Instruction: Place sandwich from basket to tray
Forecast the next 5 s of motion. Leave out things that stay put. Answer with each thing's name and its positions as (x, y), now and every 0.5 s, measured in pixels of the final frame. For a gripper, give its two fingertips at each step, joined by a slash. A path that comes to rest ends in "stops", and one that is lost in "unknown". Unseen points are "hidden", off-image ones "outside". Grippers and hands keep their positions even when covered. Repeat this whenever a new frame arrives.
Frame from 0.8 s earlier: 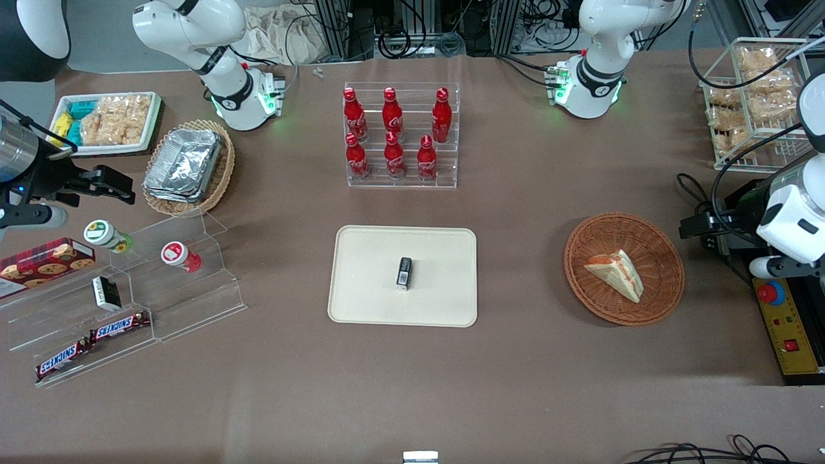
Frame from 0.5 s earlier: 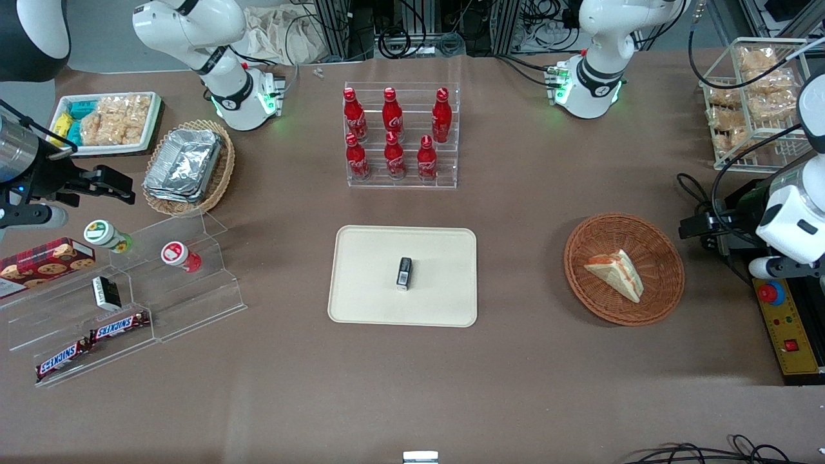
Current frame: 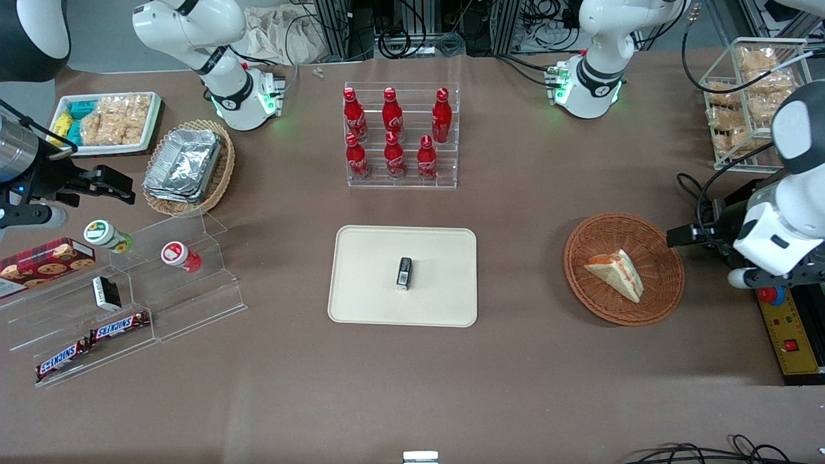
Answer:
triangular sandwich: (617, 273) (617, 273) (617, 273) (617, 273) (619, 274) (622, 273) (637, 261) (600, 252) (549, 254) (507, 261) (464, 267)
gripper: (670, 249)/(715, 245) (641, 265)/(679, 255) (624, 272)/(652, 254) (615, 280)/(640, 261) (611, 276)/(633, 258) (624, 274)/(631, 267) (647, 256)/(652, 251) (608, 244)/(614, 241) (525, 242)/(532, 242) (475, 255)/(481, 255) (464, 258)/(470, 259)

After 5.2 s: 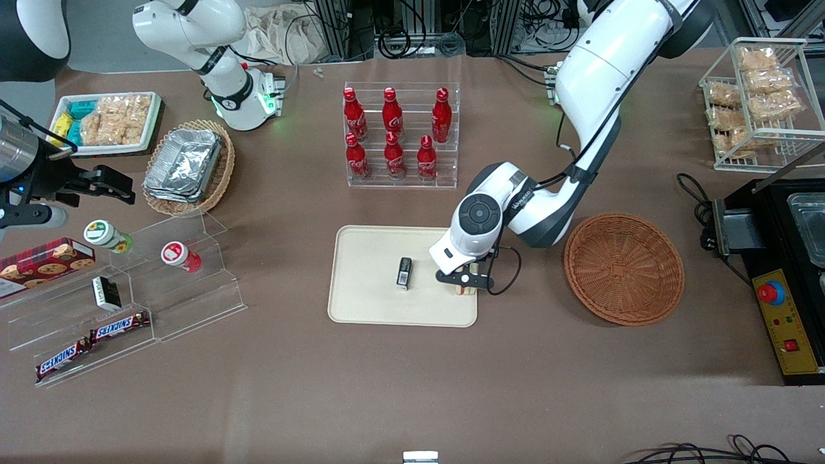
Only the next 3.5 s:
gripper: (463, 258)/(470, 259) (452, 256)/(482, 260) (450, 256)/(484, 259) (449, 258)/(483, 261) (453, 258)/(488, 260) (494, 254)/(533, 255) (564, 253)/(607, 254) (619, 256)/(666, 251)

